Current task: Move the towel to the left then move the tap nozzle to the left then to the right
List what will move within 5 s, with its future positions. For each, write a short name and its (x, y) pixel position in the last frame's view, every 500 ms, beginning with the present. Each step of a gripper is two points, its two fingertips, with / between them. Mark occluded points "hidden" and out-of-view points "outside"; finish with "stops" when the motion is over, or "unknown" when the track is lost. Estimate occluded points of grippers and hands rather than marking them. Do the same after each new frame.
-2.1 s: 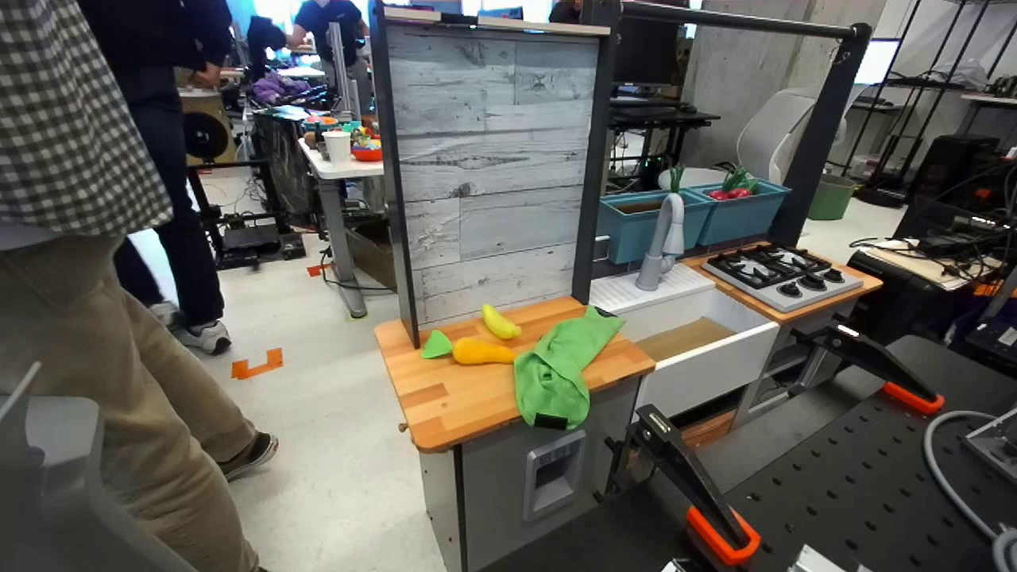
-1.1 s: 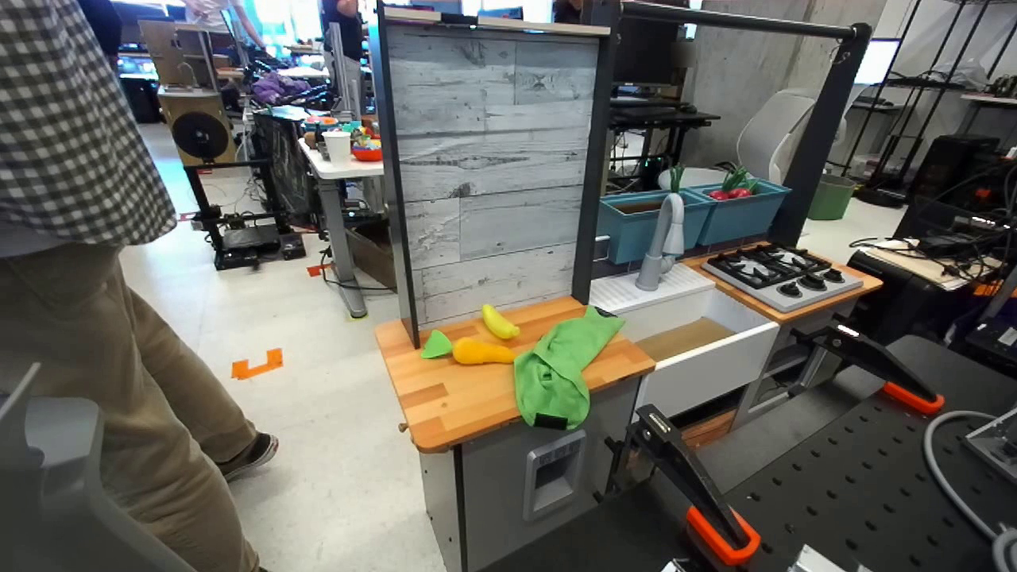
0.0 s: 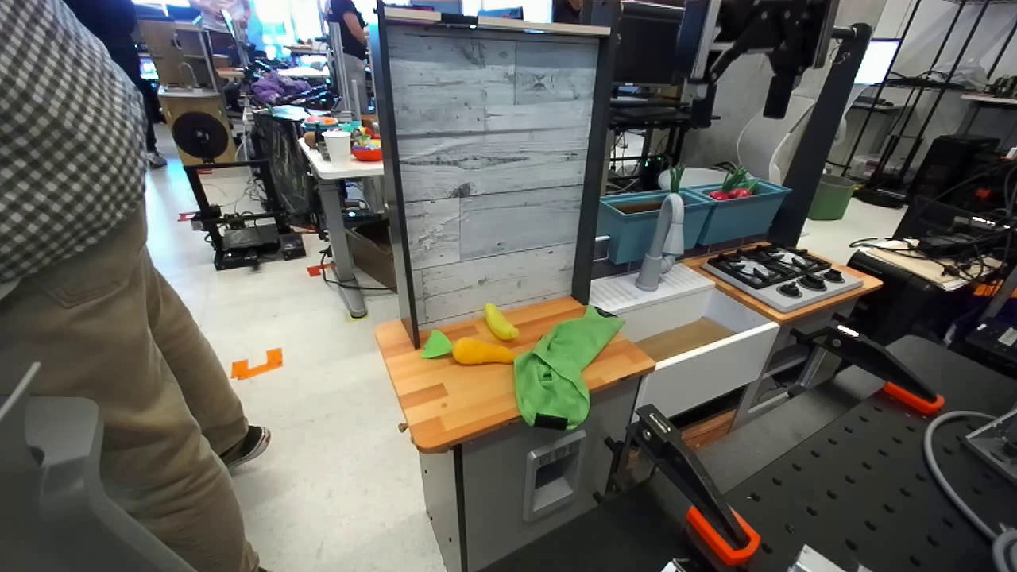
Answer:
green towel: (561, 367) (561, 367) (561, 367) (561, 367) (561, 367) (561, 367) (558, 365) (541, 364) (524, 365) (519, 366) (516, 366)
orange toy carrot with green top: (469, 350) (469, 350) (469, 350) (469, 350) (469, 350) (469, 350) (469, 350) (457, 351) (443, 356) stops
gripper: (771, 118)/(701, 126) (718, 192)/(658, 201) (670, 252)/(616, 257) (639, 289)/(591, 294) (614, 314)/(567, 321) (601, 334)/(557, 345) (592, 331)/(550, 345) (568, 329)/(526, 345) (549, 330)/(507, 348) (540, 330)/(499, 349) (537, 321)/(496, 340)

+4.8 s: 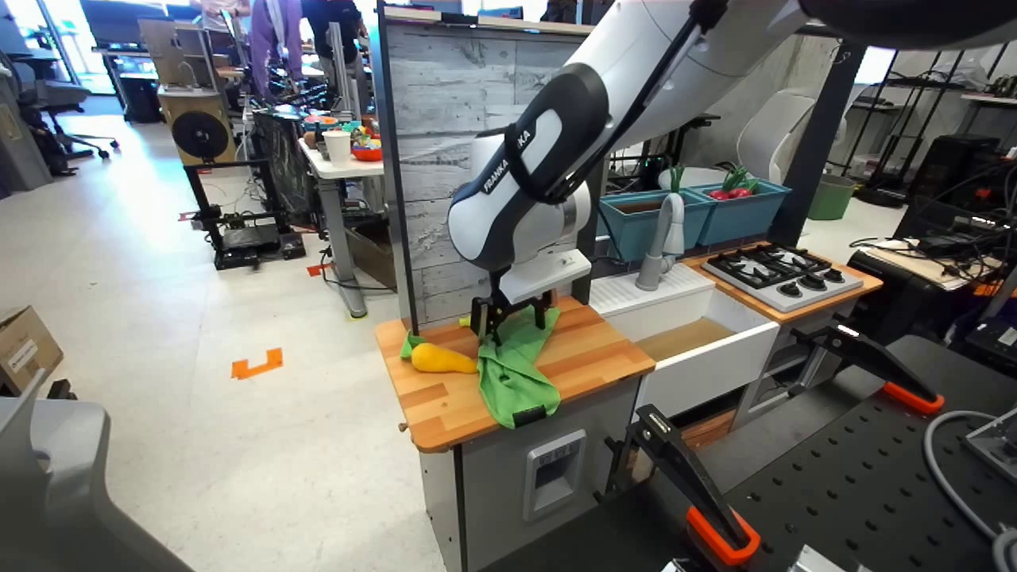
gripper: (539, 327)/(498, 346) (538, 315)/(496, 333) (569, 309)/(527, 326) (632, 309)/(590, 326) (688, 291)/(644, 302) (710, 253)/(663, 253) (726, 229)/(678, 221) (727, 219)/(678, 209) (710, 233)/(666, 224) (682, 244)/(664, 240) (681, 243)/(664, 240)

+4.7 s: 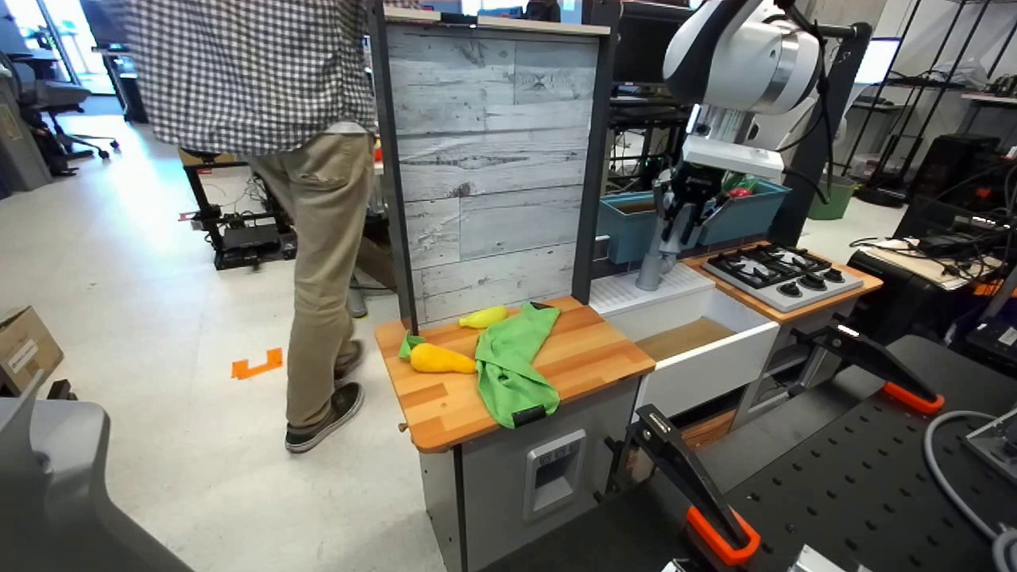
gripper: (682, 243)/(666, 240) (679, 242)/(663, 239) (663, 240)/(647, 236) (629, 221)/(613, 216) (625, 216)/(613, 212) (637, 214)/(601, 202) (647, 207)/(603, 193) (650, 206)/(607, 190) (662, 197)/(619, 180) (715, 197)/(669, 180) (716, 206)/(669, 189)

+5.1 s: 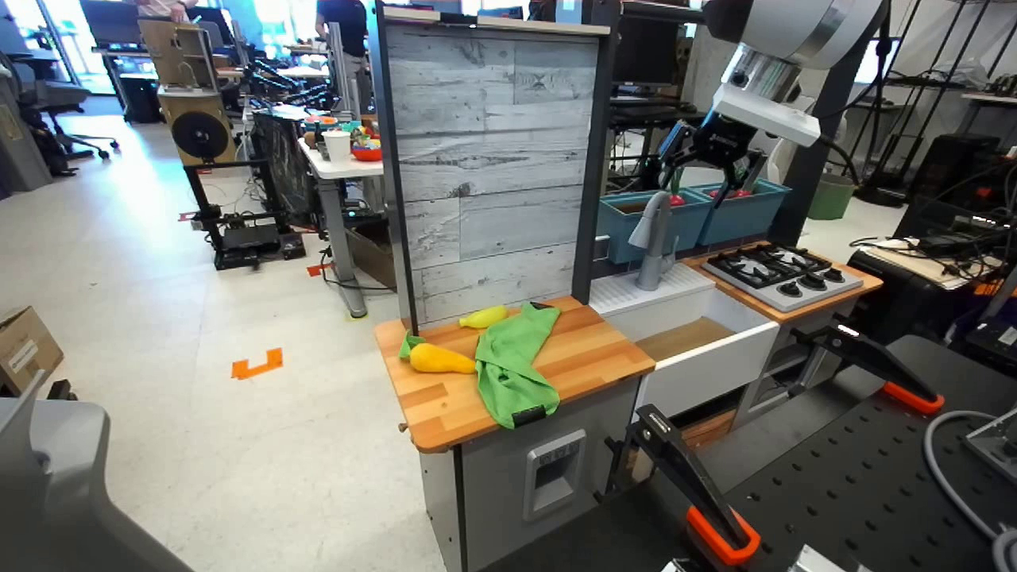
gripper: (712, 207)/(664, 189) (688, 212)/(640, 193) (687, 219)/(641, 201) (662, 229)/(630, 216) (646, 231)/(632, 226) (651, 232)/(637, 227) (655, 233)/(641, 229) (660, 234)/(646, 230) stops

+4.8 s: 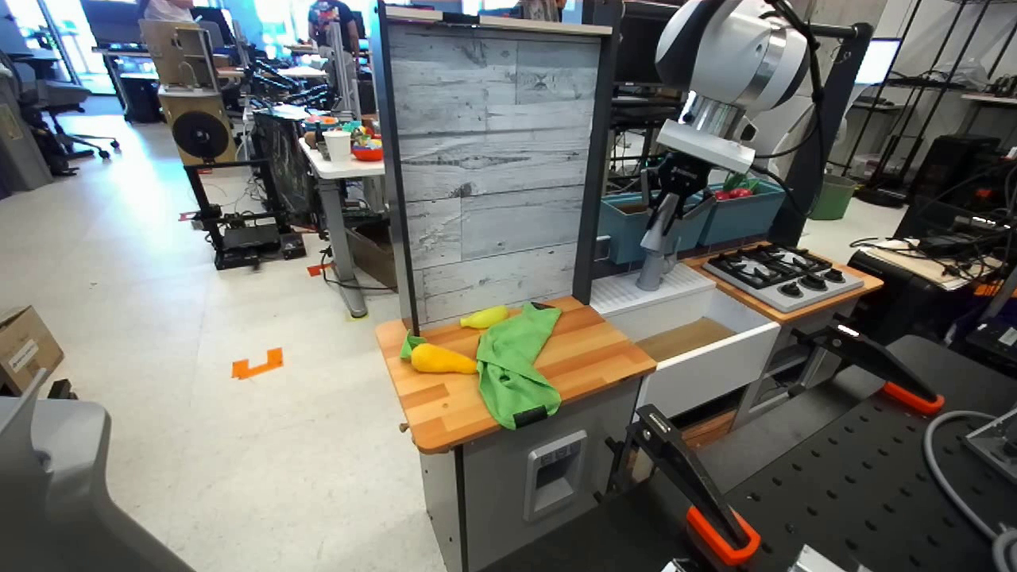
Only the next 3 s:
gripper: (664, 235)/(650, 229) (665, 234)/(650, 228) (665, 234)/(651, 229) (708, 248)/(680, 239) (732, 251)/(683, 239) (734, 248)/(685, 237) (757, 230)/(705, 220)

